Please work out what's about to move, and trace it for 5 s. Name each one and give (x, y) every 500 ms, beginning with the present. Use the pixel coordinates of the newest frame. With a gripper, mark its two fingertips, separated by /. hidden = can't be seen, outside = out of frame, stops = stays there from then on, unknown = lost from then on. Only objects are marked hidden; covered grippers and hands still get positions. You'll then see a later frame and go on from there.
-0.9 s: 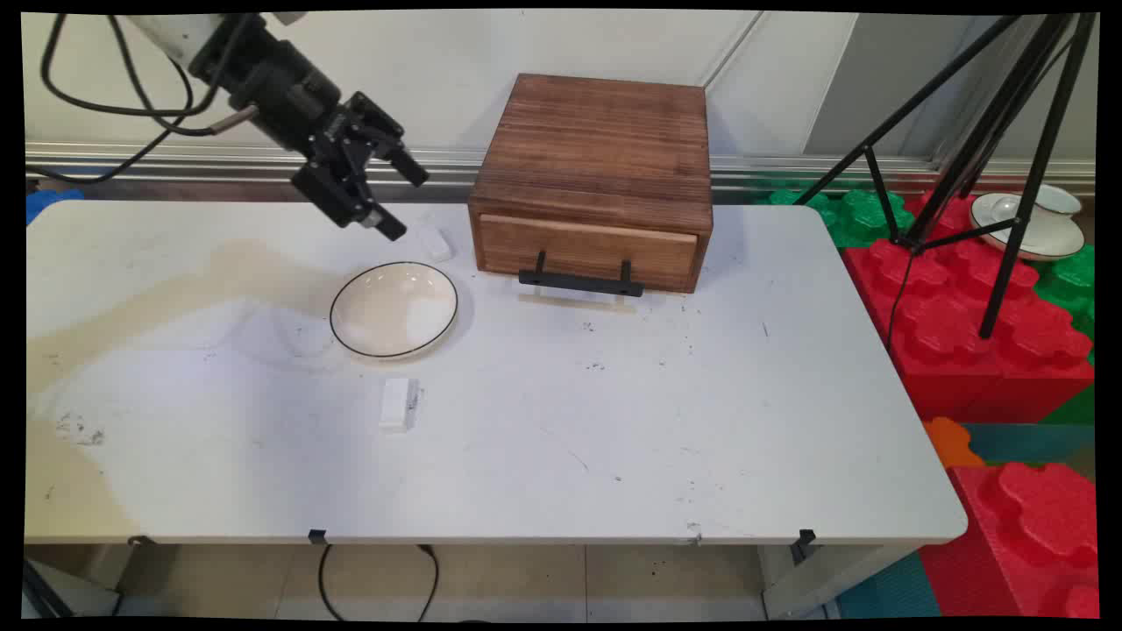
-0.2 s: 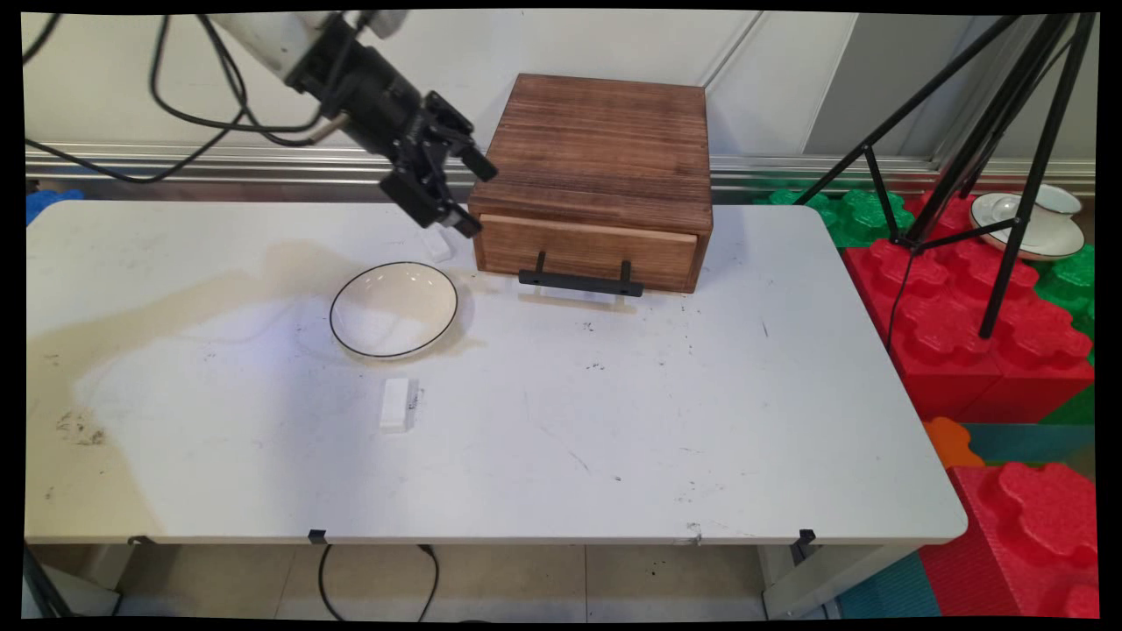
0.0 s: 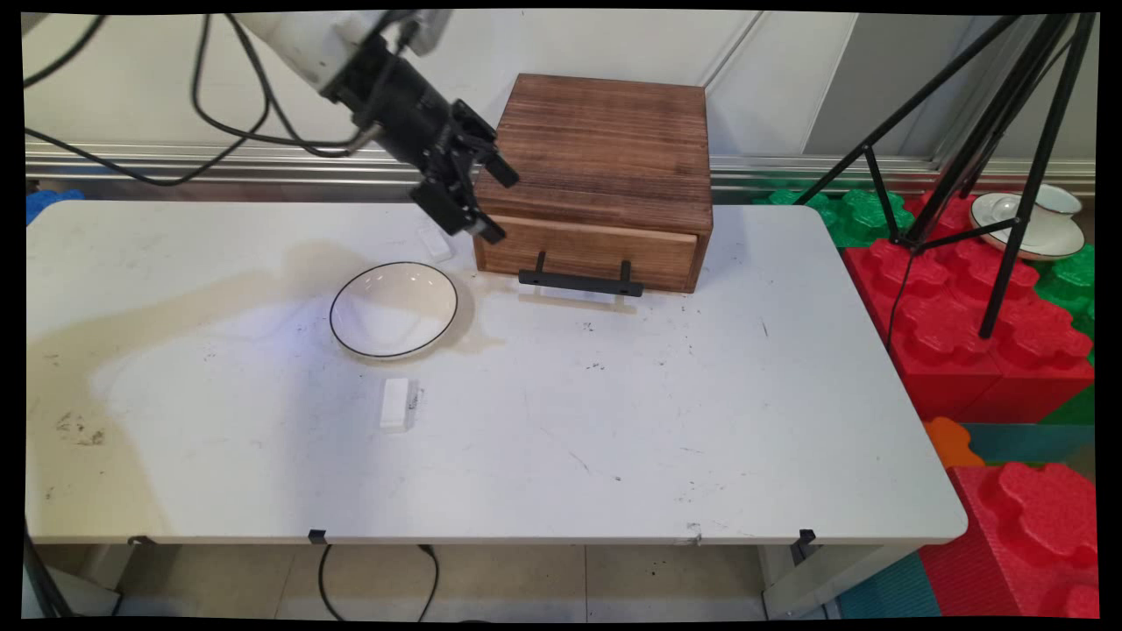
wooden drawer with black handle: (586, 254) (586, 254) (586, 254) (586, 254) (586, 254) (586, 254) (586, 255) (586, 258) (585, 267) (584, 276) (582, 289)
silver fork: hidden hidden hidden hidden hidden hidden hidden hidden hidden (573, 252) (569, 275)
white cutlery rest: hidden hidden hidden hidden hidden hidden hidden hidden hidden (610, 256) (608, 278)
black robot gripper: (500, 240)/(514, 184) (530, 260)/(542, 206) (546, 291)/(560, 237) (549, 314)/(564, 260) (553, 320)/(569, 266) (554, 325)/(573, 270) (558, 331)/(575, 278) (559, 341)/(577, 289) (556, 363)/(574, 308) (554, 384)/(571, 328) (546, 413)/(565, 353)

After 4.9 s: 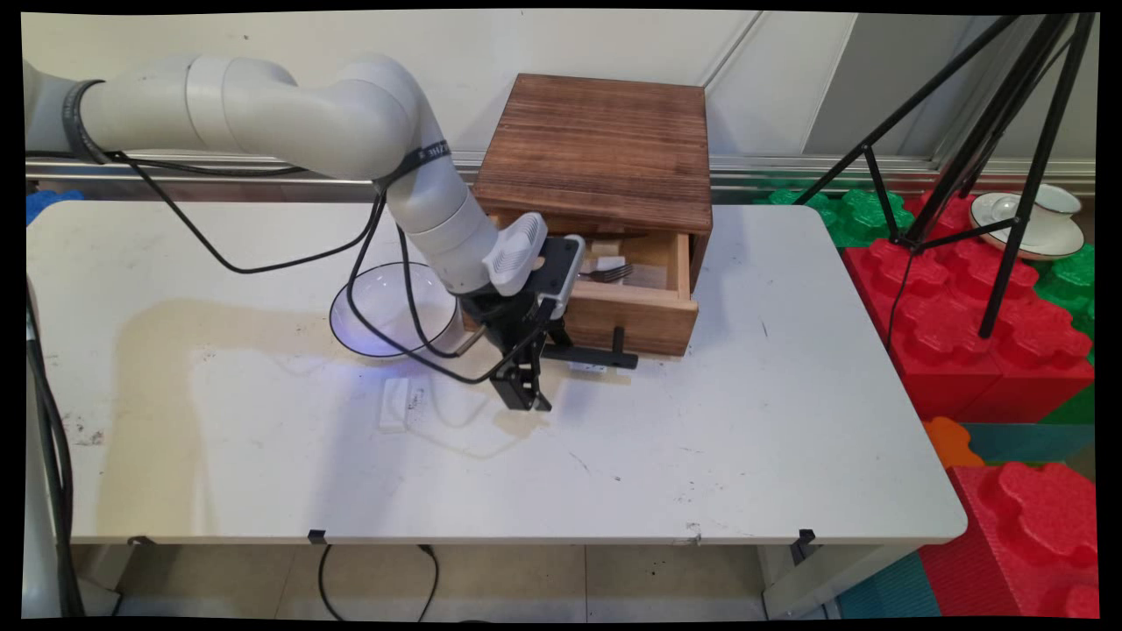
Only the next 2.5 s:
wooden drawer with black handle: (582, 287) (580, 301) (579, 313) (578, 324) (576, 334) (570, 341)
silver knife: (579, 235) (575, 255) (573, 272) (571, 289) (567, 303) (563, 313)
silver fork: (570, 272) (566, 296) (563, 316) (560, 336) (557, 352) (550, 364)
white cutlery rest: (610, 230) (608, 248) (606, 264) (605, 280) (604, 293) (599, 303)
white cutlery rest: (608, 275) (607, 298) (605, 318) (602, 337) (600, 352) (595, 364)
black robot gripper: (547, 408)/(566, 349) (537, 443)/(560, 377) (530, 473)/(557, 403) (523, 500)/(554, 428) (516, 525)/(551, 448) (504, 543)/(542, 464)

